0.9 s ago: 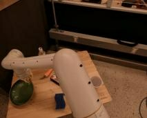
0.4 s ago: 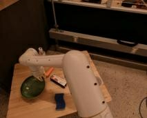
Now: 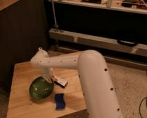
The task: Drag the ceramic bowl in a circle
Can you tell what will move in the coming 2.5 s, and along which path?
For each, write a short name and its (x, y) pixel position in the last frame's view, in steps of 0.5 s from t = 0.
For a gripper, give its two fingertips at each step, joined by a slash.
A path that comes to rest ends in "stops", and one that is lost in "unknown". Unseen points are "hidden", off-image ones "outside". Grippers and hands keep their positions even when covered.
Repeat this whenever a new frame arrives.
green ceramic bowl: (42, 88) (41, 98) (27, 112) (21, 108) (22, 101) (34, 89)
robot's right gripper: (52, 82)/(52, 82) (52, 88)/(51, 89) (36, 99)/(36, 100) (24, 100)/(24, 101) (30, 89)/(29, 89) (43, 80)/(42, 81)

